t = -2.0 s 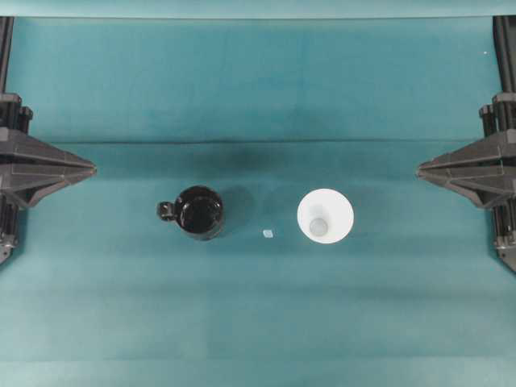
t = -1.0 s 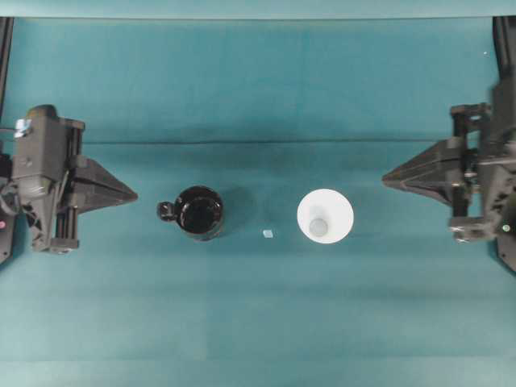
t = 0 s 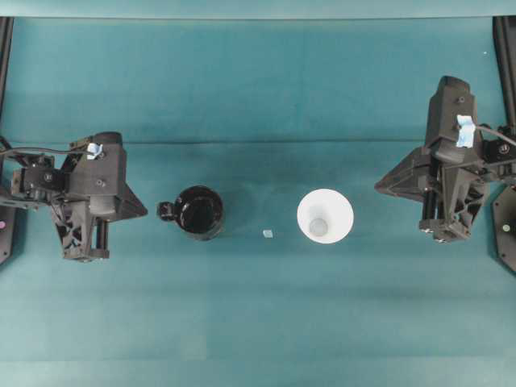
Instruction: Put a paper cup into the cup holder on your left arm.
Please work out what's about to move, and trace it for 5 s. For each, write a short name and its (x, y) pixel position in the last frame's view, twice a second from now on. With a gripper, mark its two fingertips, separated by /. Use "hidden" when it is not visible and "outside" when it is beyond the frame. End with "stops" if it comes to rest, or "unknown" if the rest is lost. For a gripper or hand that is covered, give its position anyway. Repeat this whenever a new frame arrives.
black cup holder with handle: (197, 212) (197, 212) (197, 212) (197, 212) (197, 212) (197, 212) (197, 212) (197, 211) (204, 213) (228, 209) (247, 206)
robot's left gripper: (146, 211)/(146, 213) (149, 179)/(150, 230) (156, 182)/(161, 229) (161, 184)/(166, 231) (172, 185)/(178, 231) (172, 185)/(178, 231) (168, 194)/(171, 226) (171, 203)/(173, 218) (180, 206)/(180, 222) (201, 202)/(201, 218) (222, 196)/(222, 213)

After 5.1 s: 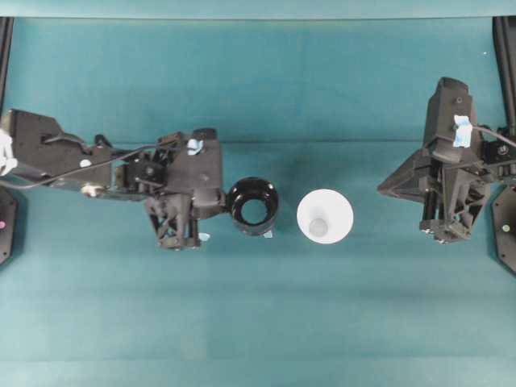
black cup holder with handle: (250, 206) (257, 206) (260, 208) (262, 210) stops
robot's left gripper: (225, 195)/(226, 212) (233, 195)/(233, 211) (237, 197)/(237, 213) (241, 199)/(241, 215) (240, 203)/(240, 219) (242, 203)/(242, 219) (241, 200)/(241, 216) (240, 185)/(240, 226) (240, 183)/(240, 229) (220, 182)/(220, 230) (216, 183)/(216, 230)
robot's right gripper: (384, 188)/(384, 188) (384, 188)/(384, 188) (385, 188)/(385, 188) (385, 188)/(385, 188) (384, 188)/(384, 188) (385, 188)/(385, 188) (384, 188)/(385, 188) (385, 188)/(385, 188) (384, 189)/(384, 189) (359, 193)/(360, 187) (328, 203)/(342, 155)

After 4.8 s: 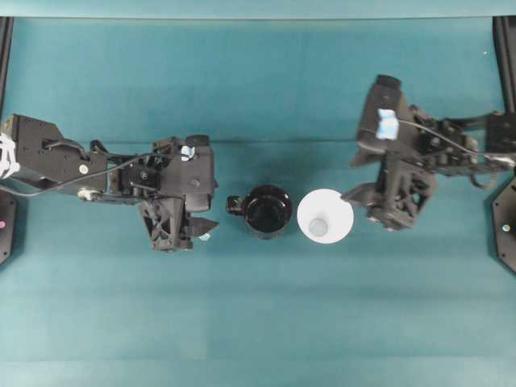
white paper cup: (325, 216) (325, 216) (325, 216) (327, 215) (332, 212) (316, 198) (277, 192) (268, 199) (268, 207) stops
robot's left gripper: (219, 182)/(219, 229) (213, 184)/(213, 231) (211, 184)/(212, 231) (211, 184)/(212, 231) (212, 184)/(212, 231) (211, 184)/(212, 231) (211, 185)/(212, 231) (212, 189)/(212, 236) stops
robot's right gripper: (344, 202)/(355, 161) (318, 208)/(332, 162) (321, 214)/(332, 170) (320, 196)/(322, 190) (325, 191)/(325, 190) (323, 181)/(324, 181) (274, 164)/(274, 164) (269, 174)/(269, 174) (268, 184)/(268, 184) (270, 185)/(270, 185) (263, 203)/(274, 169)

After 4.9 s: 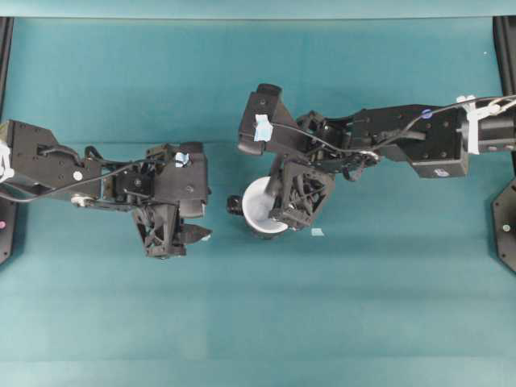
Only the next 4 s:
robot's right gripper: (265, 197)/(272, 175) (264, 204)/(275, 169) (268, 204)/(280, 169) (285, 203)/(296, 166) (289, 202)/(300, 165) stops

